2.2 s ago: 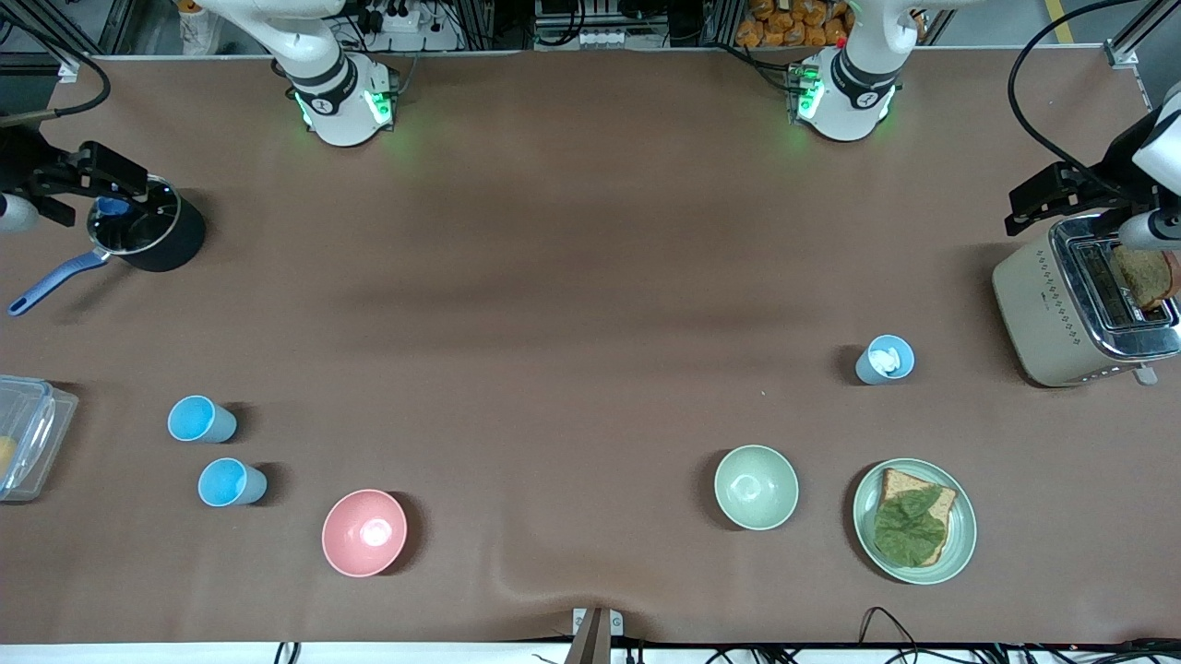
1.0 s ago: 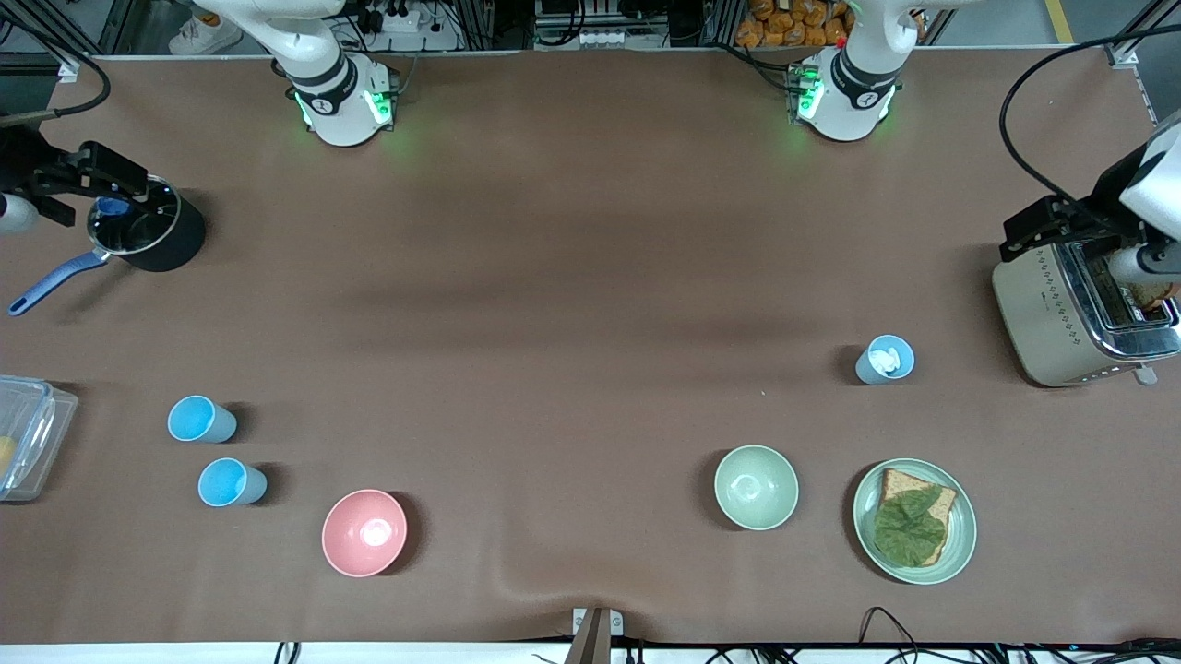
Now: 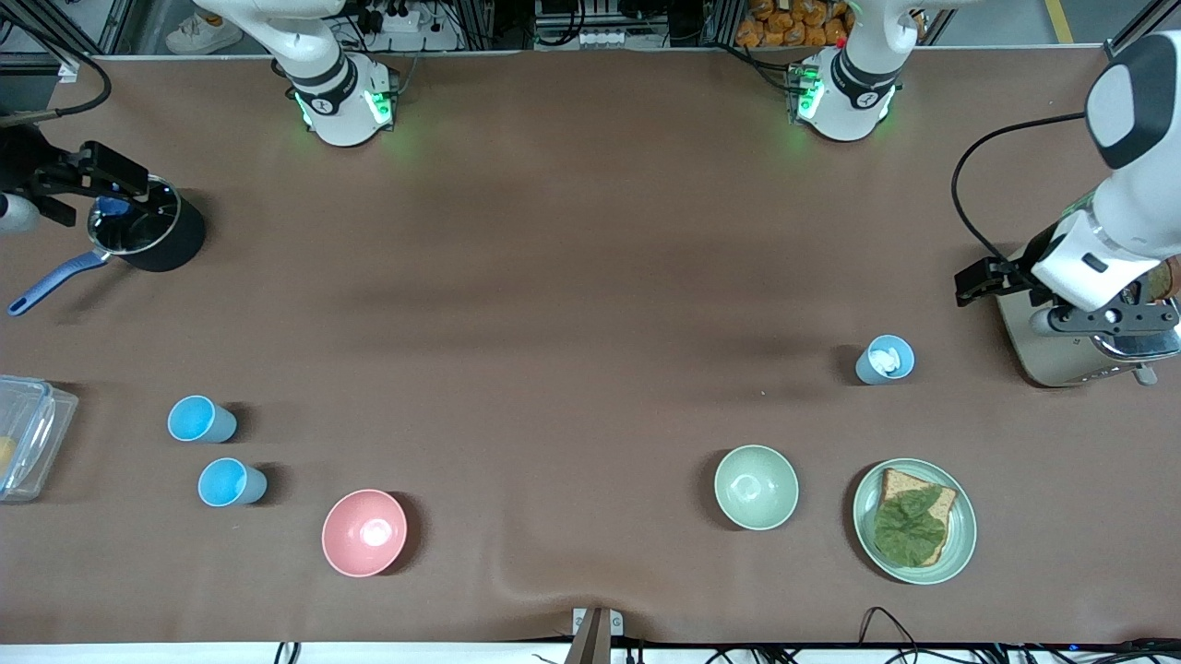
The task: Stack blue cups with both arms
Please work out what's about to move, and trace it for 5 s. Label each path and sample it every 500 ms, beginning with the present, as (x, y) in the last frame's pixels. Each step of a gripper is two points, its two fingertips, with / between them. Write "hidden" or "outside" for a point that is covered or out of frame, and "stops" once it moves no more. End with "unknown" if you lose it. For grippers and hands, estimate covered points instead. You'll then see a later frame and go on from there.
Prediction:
blue cup with white contents: (886, 360) (886, 360) (886, 360) (886, 360) (886, 360) (872, 359) (815, 354) (741, 339) (646, 308) (599, 299) (591, 304)
blue cup: (201, 419) (201, 419) (201, 419) (201, 419) (201, 419) (201, 419) (201, 419) (201, 419) (201, 419) (206, 417) (224, 411)
robot's left gripper: (962, 302)/(1029, 300) (937, 318)/(997, 316) (926, 336)/(982, 333) (908, 341)/(956, 337) (894, 354)/(936, 351) (896, 356)/(916, 355) (860, 360)/(862, 360) (760, 338)/(762, 338) (663, 302)/(665, 302) (608, 290)/(609, 290) (602, 301)/(606, 300)
robot's right gripper: (79, 218)/(156, 208) (79, 218)/(156, 208) (79, 218)/(156, 208) (79, 218)/(156, 208) (110, 232)/(181, 221) (110, 272)/(176, 266) (119, 367)/(177, 364) (178, 418)/(231, 412) (191, 424)/(233, 417) (216, 420)/(218, 419) (230, 413)/(232, 412)

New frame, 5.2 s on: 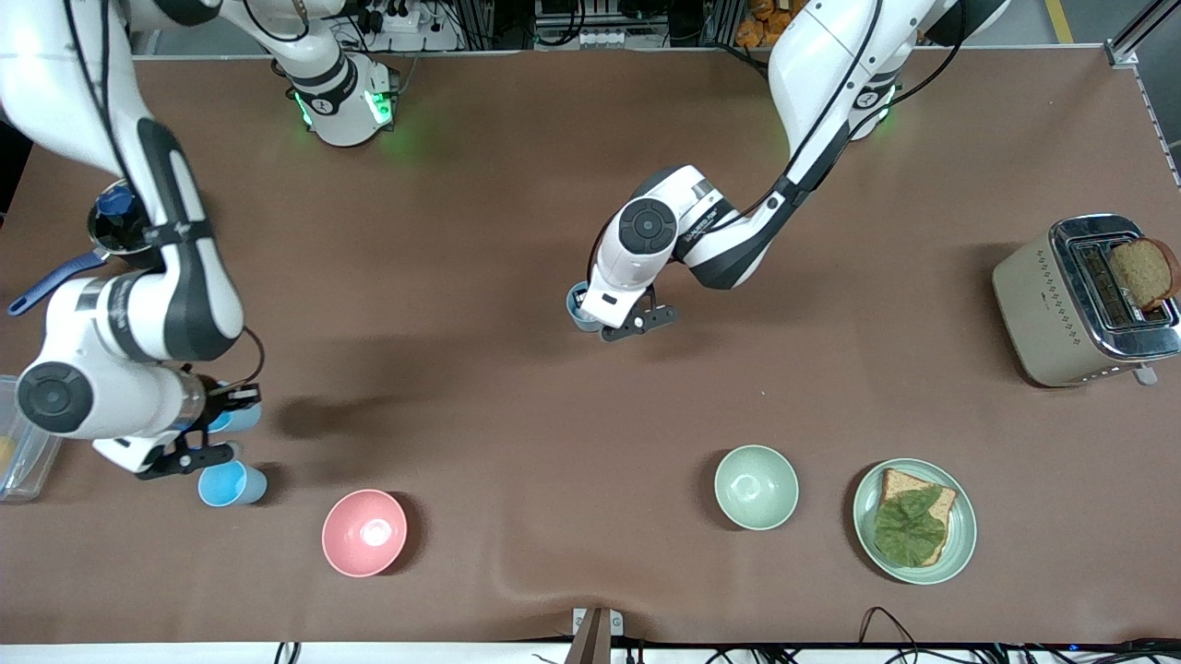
blue cup: (229, 409) (316, 370) (415, 338) (517, 309) (585, 295) stops
robot's left gripper: (597, 305)/(609, 301) (588, 313)/(634, 298) (704, 307)/(763, 289) (837, 312)/(902, 294) (890, 314)/(955, 297) (901, 316)/(965, 298) (928, 319)/(994, 302) (975, 291)/(1048, 273) (985, 274)/(1059, 256) (1038, 232)/(1117, 215) (1026, 236)/(1103, 223)
robot's right gripper: (242, 403)/(244, 402) (332, 367)/(334, 366) (439, 320)/(441, 320) (554, 268)/(556, 268) (596, 276)/(598, 277) (603, 283)/(604, 283) (598, 287)/(605, 288) (564, 296)/(609, 302) (427, 314)/(487, 311) (263, 323)/(326, 313) (79, 281)/(153, 272)

